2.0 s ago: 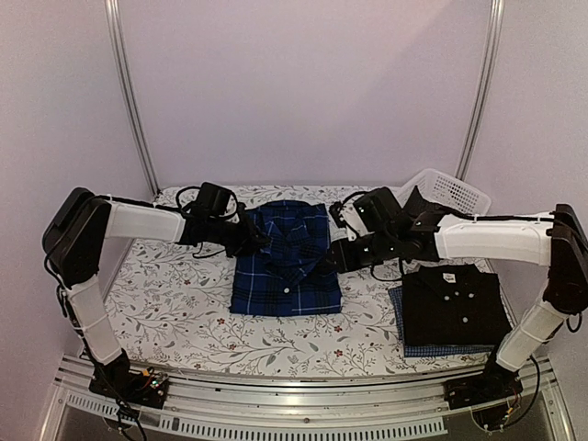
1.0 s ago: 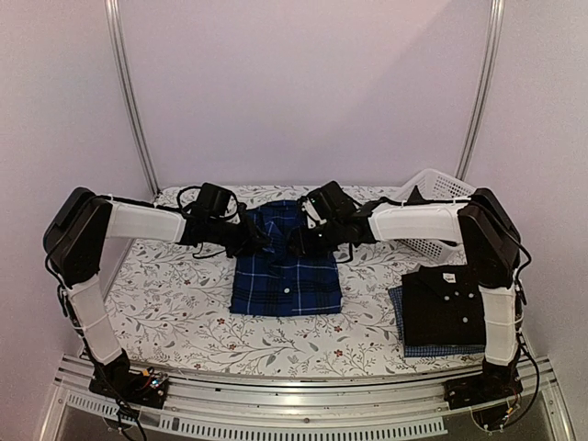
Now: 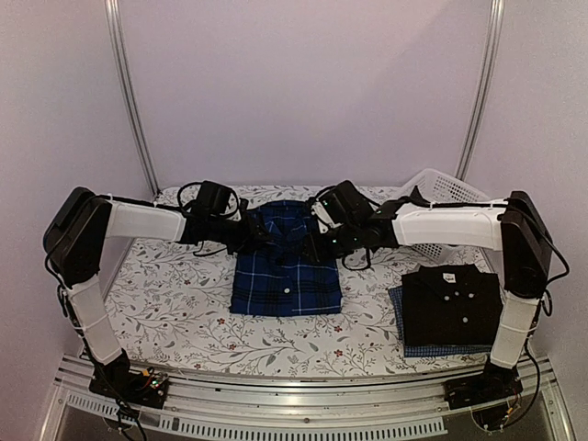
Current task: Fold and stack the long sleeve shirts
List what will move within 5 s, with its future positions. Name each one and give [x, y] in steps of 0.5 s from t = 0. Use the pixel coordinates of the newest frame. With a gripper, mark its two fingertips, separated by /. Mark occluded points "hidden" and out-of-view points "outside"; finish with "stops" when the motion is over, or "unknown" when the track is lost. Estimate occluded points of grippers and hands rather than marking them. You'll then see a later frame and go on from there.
robot's left gripper: [265, 242]/[271, 237] [265, 242]/[272, 237] [265, 239]/[276, 230] [259, 230]/[273, 220] [278, 249]/[285, 245] [283, 253]/[290, 249] [272, 236]/[280, 232] [251, 249]/[259, 245] [250, 248]/[257, 245] [251, 247]/[259, 244] [246, 266]/[254, 262]
robot's right gripper: [301, 254]/[316, 250] [284, 272]/[296, 269] [281, 242]/[294, 242] [293, 227]/[312, 227] [315, 222]/[333, 221] [310, 242]/[325, 241] [307, 254]/[322, 253] [298, 235]/[315, 233] [278, 255]/[294, 251] [282, 257]/[300, 253] [304, 268]/[320, 264]

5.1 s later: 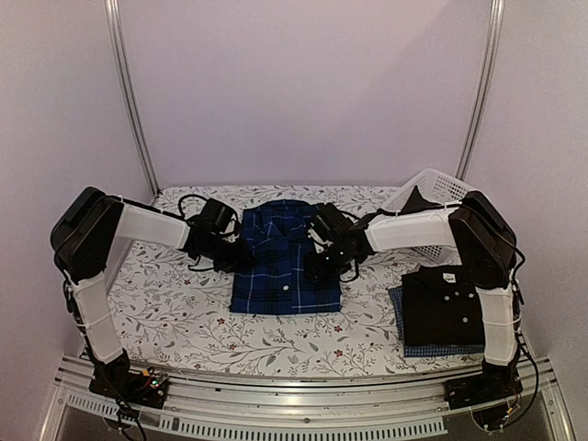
robot's left gripper: [246, 265]/[254, 262] [249, 269]/[258, 266] [238, 305]/[246, 302] [223, 304]/[233, 299] [219, 314]/[229, 310] [222, 316]/[231, 314] [223, 315]/[232, 313] [223, 315]/[232, 313] [225, 315]/[234, 313] [233, 313]/[236, 312] [231, 318]/[231, 318]
robot's right gripper: [307, 274]/[323, 269] [311, 278]/[328, 275] [331, 313]/[345, 312] [335, 303]/[349, 302] [334, 314]/[344, 312] [337, 314]/[346, 312] [341, 305]/[350, 304] [335, 306]/[343, 305] [334, 309]/[341, 308] [335, 308]/[338, 308] [337, 311]/[337, 311]

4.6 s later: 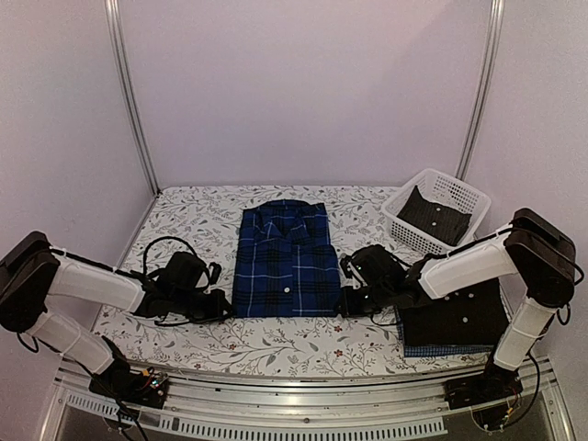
blue plaid shirt: [286, 262] [281, 260] [277, 258] [284, 262] [291, 282] [292, 279] [292, 270] [293, 269] [297, 263] [297, 271] [291, 294]
robot's left gripper: [233, 313]/[235, 313] [231, 319]/[231, 319] [222, 240]/[222, 240] [240, 247]/[240, 247] [236, 263]/[236, 263] [242, 246]/[242, 246] [237, 227]/[250, 219] [239, 238]/[246, 233] [250, 259]/[256, 255] [255, 291]/[261, 289] [253, 306]/[261, 304]
robot's right gripper: [336, 308]/[337, 308] [338, 310]/[338, 310] [316, 222]/[316, 222] [317, 246]/[317, 246] [334, 267]/[334, 267] [341, 245]/[341, 245] [335, 227]/[351, 230] [278, 233]/[291, 232] [290, 246]/[302, 246] [288, 249]/[301, 249] [271, 285]/[284, 282]

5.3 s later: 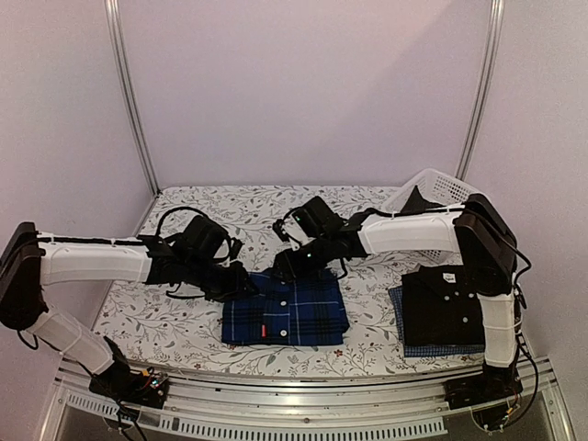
robot's left gripper: [250, 293]/[257, 291] [243, 277]/[248, 275] [240, 275]/[245, 273] [237, 268]/[243, 266] [233, 265]/[238, 262] [256, 299]/[261, 296] [254, 308]/[260, 306] [254, 307]/[260, 304] [231, 288]/[239, 285] [220, 308]/[231, 302] [226, 313]/[237, 308]
robot's right gripper: [272, 276]/[287, 272] [294, 279]/[304, 277] [319, 271]/[328, 271] [302, 257]/[322, 253] [278, 306]/[302, 298] [274, 318]/[304, 311] [283, 324]/[314, 315] [289, 336]/[320, 326] [306, 305]/[335, 300] [319, 287]/[339, 285] [337, 310]/[349, 309]

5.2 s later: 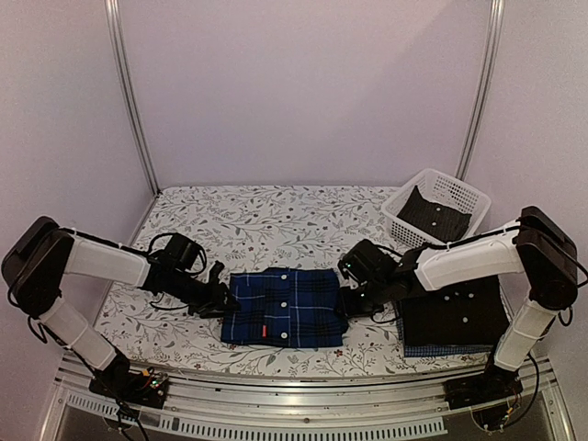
blue plaid shirt: [285, 309] [278, 307] [262, 296] [248, 282] [227, 263] [213, 250] [216, 251] [243, 266] [266, 280] [281, 290] [279, 288]
robot's left gripper: [230, 313]/[240, 308] [235, 312]/[236, 311] [212, 281]/[213, 281] [206, 267]/[208, 266] [213, 233]/[215, 233] [229, 219]/[230, 218] [232, 220]/[233, 220] [254, 230]/[255, 230] [329, 266]/[344, 263] [232, 257]/[249, 249] [225, 290]/[242, 280]
robot's right gripper: [336, 311]/[346, 310] [332, 313]/[344, 312] [309, 289]/[323, 288] [292, 293]/[301, 293] [254, 289]/[260, 289] [208, 294]/[213, 295] [228, 295]/[235, 296] [266, 248]/[277, 251] [336, 240]/[356, 245] [329, 278]/[353, 280] [321, 283]/[344, 285]

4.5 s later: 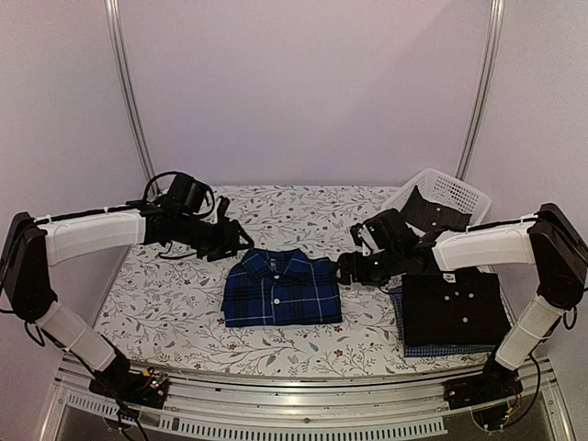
blue plaid shirt: [281, 290] [279, 288] [276, 286] [274, 284] [277, 303] [277, 303] [277, 303] [278, 302] [280, 299] stops
robot's left gripper: [238, 252]/[254, 245] [224, 288]/[242, 279] [242, 293]/[243, 292] [226, 288]/[236, 281] [219, 281]/[232, 275] [226, 277]/[236, 273] [240, 262]/[254, 259] [254, 262]/[254, 262] [261, 258]/[261, 258] [269, 248]/[269, 248] [259, 255]/[275, 254]
robot's right gripper: [330, 276]/[353, 279] [322, 283]/[345, 284] [318, 285]/[319, 285] [314, 276]/[321, 276] [323, 280]/[342, 281] [311, 270]/[330, 268] [314, 273]/[331, 271] [318, 273]/[326, 272] [323, 272]/[324, 272] [335, 277]/[335, 277] [336, 286]/[350, 285]

